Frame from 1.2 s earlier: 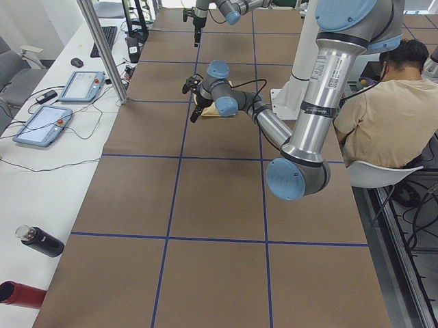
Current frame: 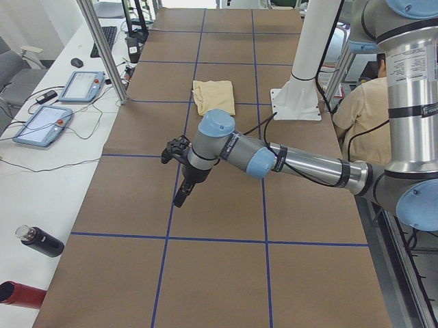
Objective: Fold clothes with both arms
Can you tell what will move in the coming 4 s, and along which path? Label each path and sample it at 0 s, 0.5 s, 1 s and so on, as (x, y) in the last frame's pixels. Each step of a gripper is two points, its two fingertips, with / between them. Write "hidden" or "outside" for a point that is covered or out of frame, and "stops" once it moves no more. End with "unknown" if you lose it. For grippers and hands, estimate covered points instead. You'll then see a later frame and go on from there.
robot's left gripper: (177, 204)/(189, 186) (193, 233)/(205, 212) (212, 238)/(221, 215) (217, 239)/(224, 215) (216, 240)/(223, 216) (217, 240)/(224, 216) (220, 244)/(226, 219) stops

